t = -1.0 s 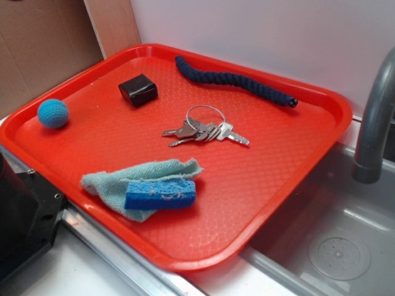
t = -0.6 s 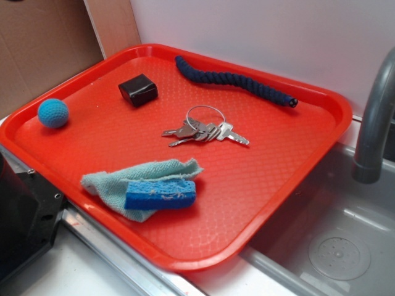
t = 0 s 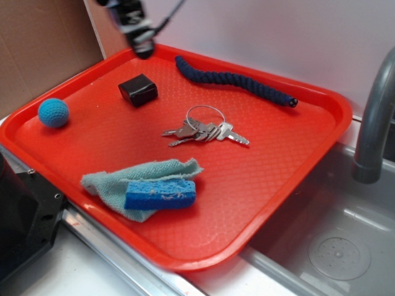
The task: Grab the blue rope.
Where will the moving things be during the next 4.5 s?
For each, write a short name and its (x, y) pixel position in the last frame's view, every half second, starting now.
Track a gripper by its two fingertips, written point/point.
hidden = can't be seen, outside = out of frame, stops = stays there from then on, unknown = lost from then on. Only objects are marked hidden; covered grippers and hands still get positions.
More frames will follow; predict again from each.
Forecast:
dark blue rope: (235, 80) (235, 80) (235, 80) (235, 80) (235, 80) (235, 80) (235, 81) (236, 83) (233, 88) (230, 91)
robot's right gripper: (131, 30)/(148, 50) (189, 45)/(196, 66) (184, 63)/(190, 86) (183, 67)/(191, 90) (186, 58)/(199, 78) (187, 58)/(199, 78) (203, 65)/(214, 87) (211, 72)/(218, 95) (210, 89)/(210, 107) (207, 99)/(206, 108)

